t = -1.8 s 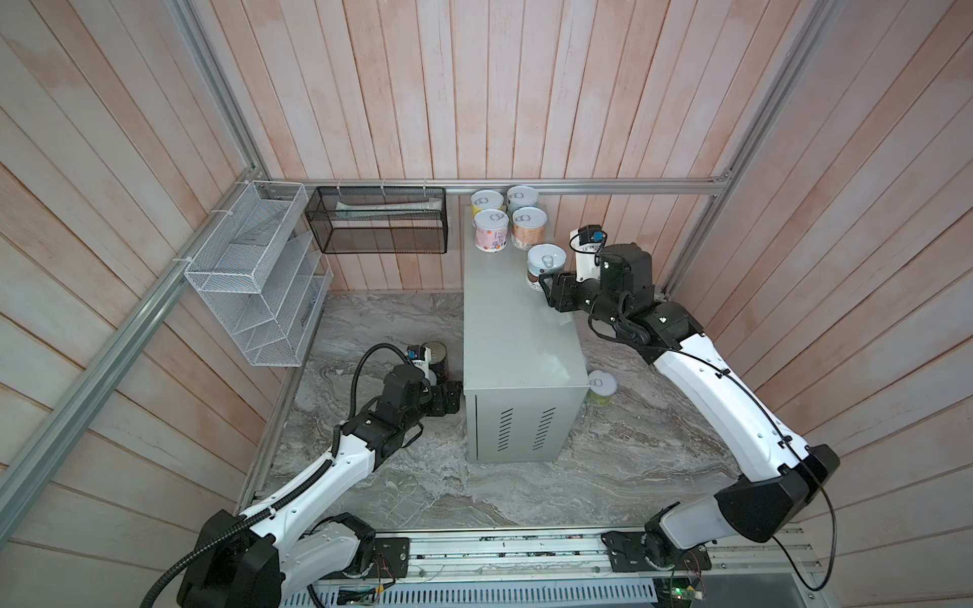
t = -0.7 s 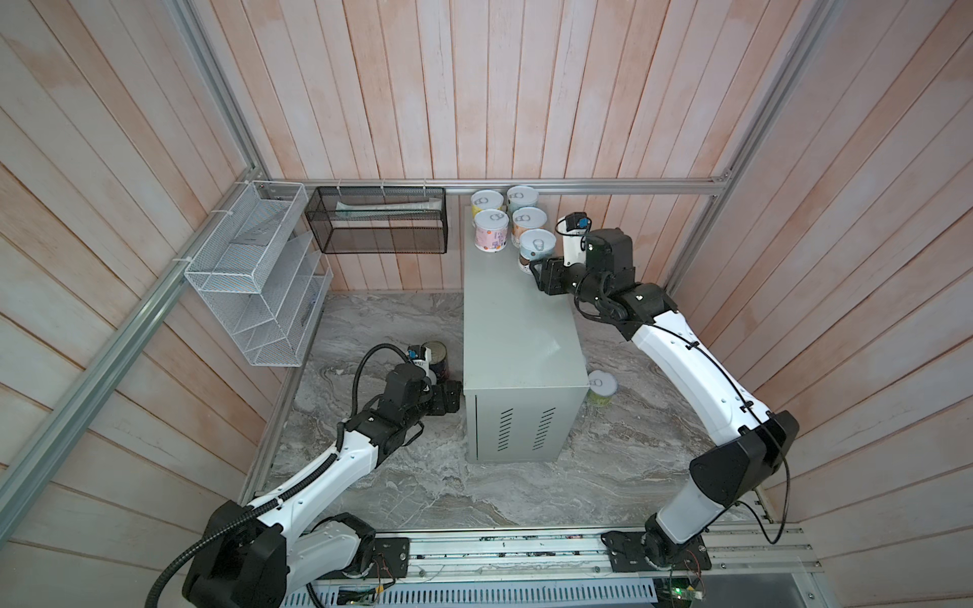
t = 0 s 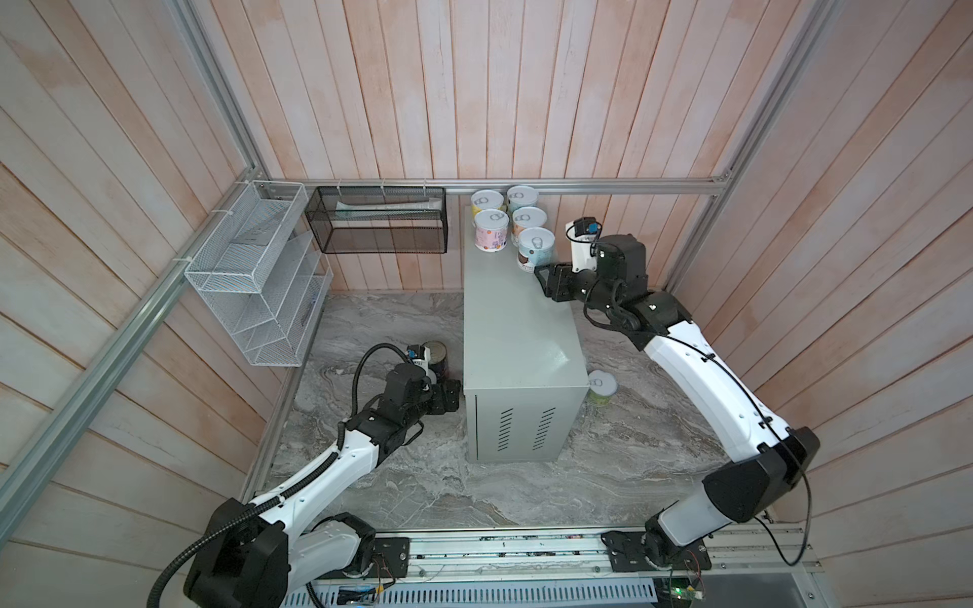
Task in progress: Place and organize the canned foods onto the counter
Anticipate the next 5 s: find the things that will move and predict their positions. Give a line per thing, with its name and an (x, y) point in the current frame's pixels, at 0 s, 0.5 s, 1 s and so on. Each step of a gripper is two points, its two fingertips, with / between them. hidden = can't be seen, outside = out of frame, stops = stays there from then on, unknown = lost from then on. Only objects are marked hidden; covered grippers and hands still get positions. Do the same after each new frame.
robot's left gripper: (423, 385)/(459, 384) (420, 384)/(456, 384) (402, 389)/(438, 384) stops
robot's right gripper: (535, 269)/(555, 267) (596, 291)/(620, 294) (600, 336)/(629, 345) (597, 332)/(625, 341) (596, 334)/(624, 343) (597, 363)/(627, 376) (588, 376)/(616, 388) (586, 379)/(613, 391) (587, 379)/(612, 394) (586, 376)/(608, 393) (597, 371)/(623, 387)

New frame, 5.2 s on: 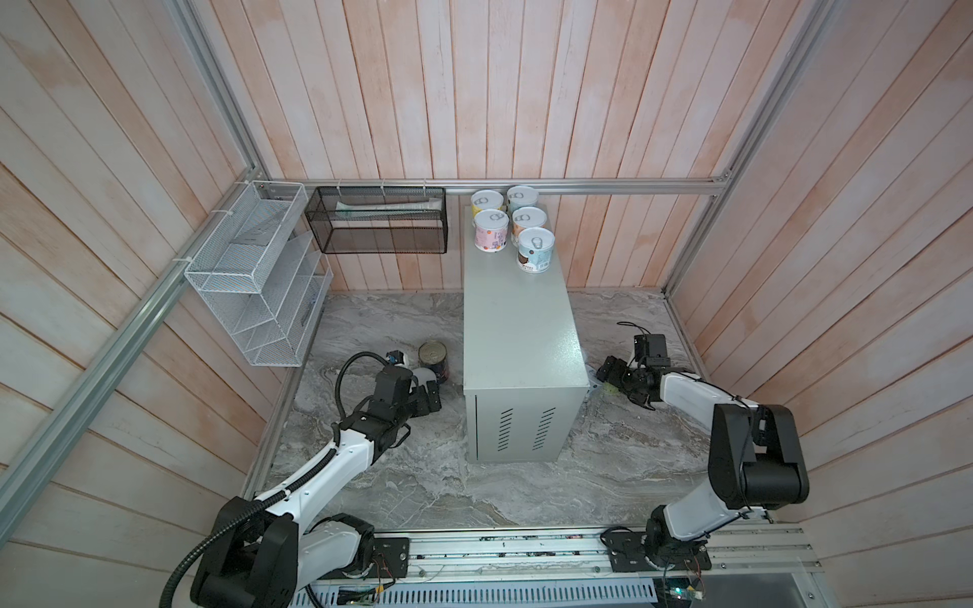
green-labelled can with white lid: (614, 380) (611, 380) (605, 375) (613, 375) (611, 375) (613, 375) (614, 371) (612, 344) (599, 305) (543, 306) (520, 302)
robot's left gripper: (402, 393)/(437, 387) (402, 394)/(437, 388) (402, 394)/(437, 388) (403, 393)/(438, 387) (404, 393)/(439, 388) (405, 393)/(439, 387) (405, 393)/(440, 387) (403, 373)/(439, 368) (396, 338)/(436, 334) stops
robot's right gripper: (599, 373)/(625, 388) (594, 377)/(621, 391) (584, 372)/(613, 384) (600, 372)/(634, 385) (598, 372)/(629, 383) (600, 373)/(624, 381) (603, 370)/(628, 379) (600, 345)/(629, 351) (587, 308)/(622, 304) (515, 325)/(547, 311) (502, 314)/(533, 300)

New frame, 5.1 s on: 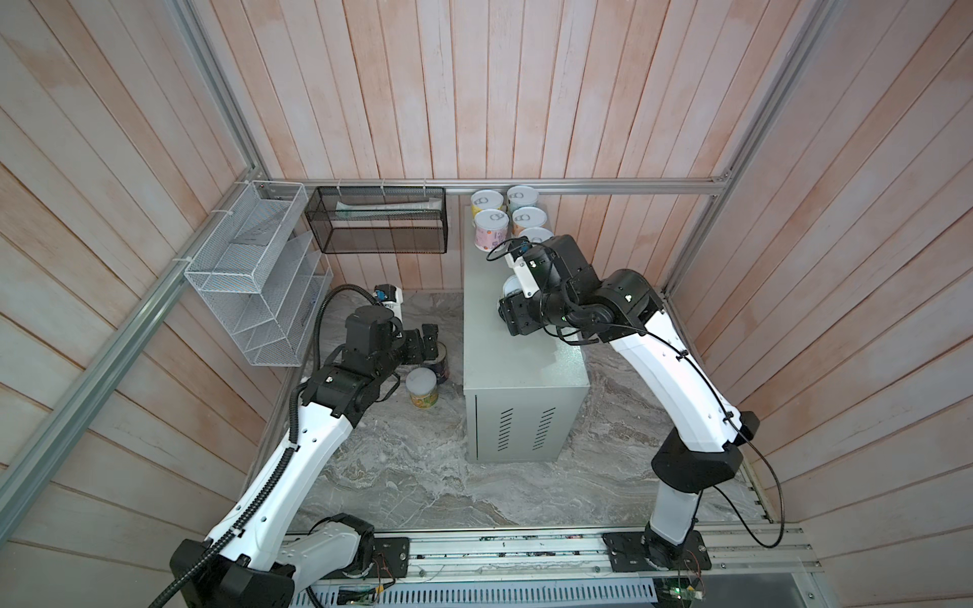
green-labelled can with white lid: (518, 299) (517, 301) (517, 301) (517, 301) (513, 295) (508, 286) (503, 274) (500, 265) (498, 260) stops
robot's left gripper: (395, 331)/(436, 329) (397, 330)/(438, 329) (432, 313)/(478, 325) (468, 313)/(514, 333) (485, 300)/(529, 318) (469, 289)/(512, 301) (467, 282)/(509, 290) (466, 272)/(506, 279) (467, 266)/(507, 272) (471, 262)/(510, 268) (476, 258)/(512, 265)
robot's right gripper: (501, 312)/(531, 299) (494, 298)/(533, 283) (532, 283)/(574, 270) (559, 289)/(599, 283) (575, 288)/(613, 285) (577, 289)/(614, 286) (576, 291)/(610, 288) (575, 291)/(609, 289) stops

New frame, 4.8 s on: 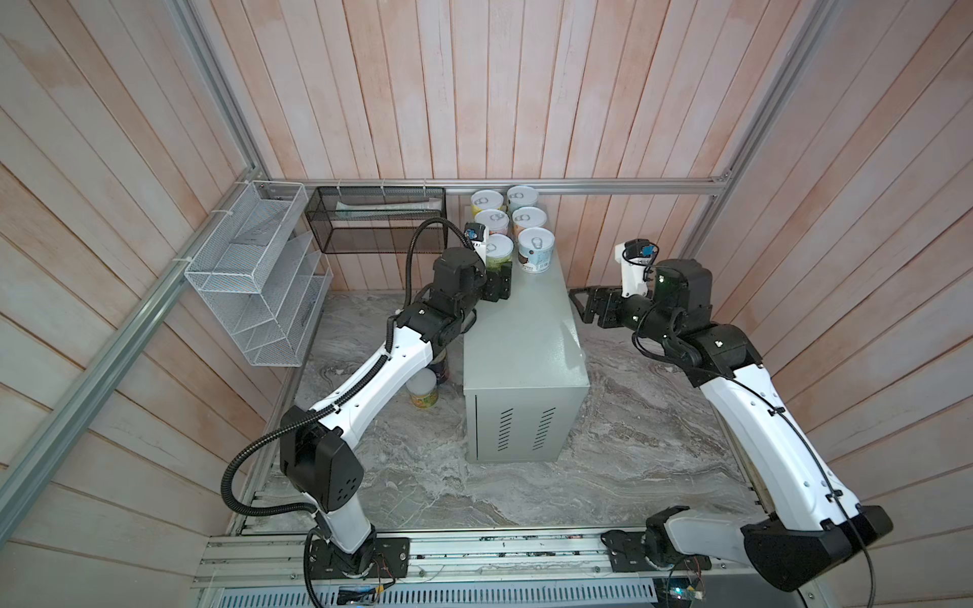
robot's left gripper: (474, 259)/(511, 266) (477, 256)/(513, 263) (479, 253)/(514, 260) (476, 266)/(515, 279) (426, 287)/(473, 302) (393, 350)/(435, 352) (405, 352)/(444, 352) stops
robot's right gripper: (571, 292)/(603, 291) (570, 292)/(601, 291) (570, 292)/(601, 292) (571, 296)/(603, 296) (594, 300)/(633, 303) (597, 352)/(632, 361) (566, 375)/(594, 385) (555, 384)/(583, 392) (573, 391)/(603, 398) (578, 398)/(608, 404) (581, 401)/(607, 406)

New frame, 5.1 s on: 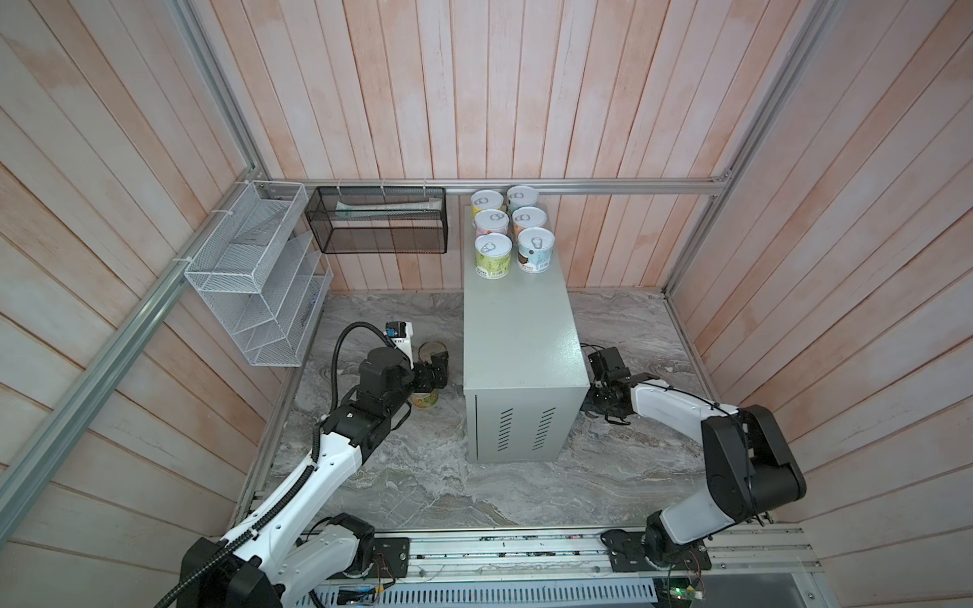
pale blue and brown can with white lid: (585, 401) (595, 382) (583, 355) (565, 325) (547, 295) stops
robot's right gripper: (581, 401)/(607, 406) (579, 388)/(606, 390) (603, 332)/(634, 332) (570, 292)/(603, 285) (529, 300)/(561, 289) (529, 298)/(561, 287) (528, 297)/(562, 286) (522, 293)/(566, 280) (553, 289)/(579, 283) (542, 312)/(565, 307) (541, 304)/(564, 300)

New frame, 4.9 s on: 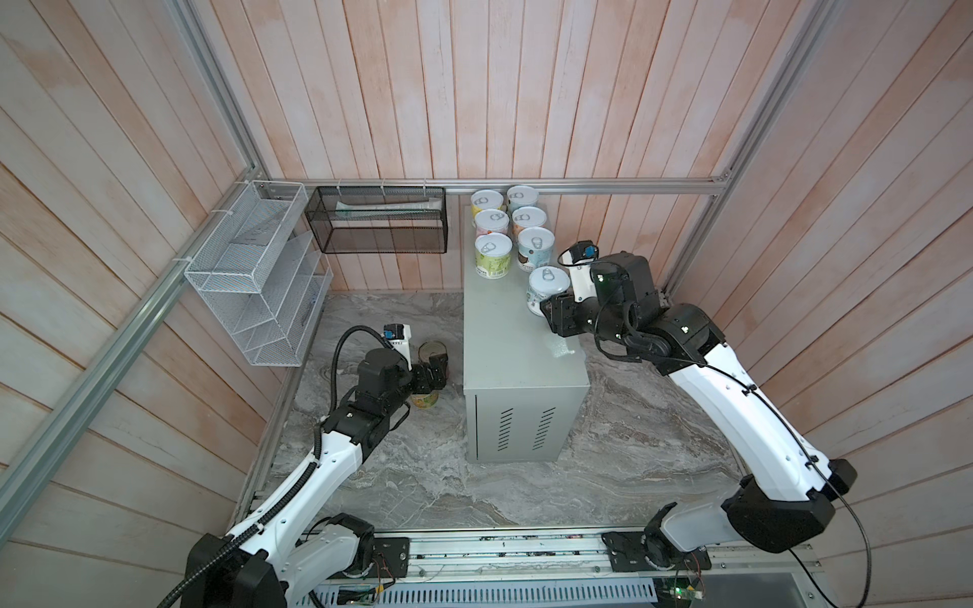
robot's left gripper: (410, 359)/(446, 357) (410, 358)/(446, 357) (410, 358)/(446, 357) (410, 358)/(446, 357) (403, 368)/(439, 365) (411, 380)/(445, 378) (415, 375)/(449, 373) stops
robot's right gripper: (541, 305)/(564, 301) (539, 296)/(561, 292) (538, 291)/(560, 287) (535, 290)/(564, 286) (589, 302)/(628, 303) (587, 336)/(621, 342) (568, 348)/(600, 354) (559, 349)/(590, 354) (556, 358)/(584, 362) (560, 357)/(582, 360) (567, 360)/(590, 362)

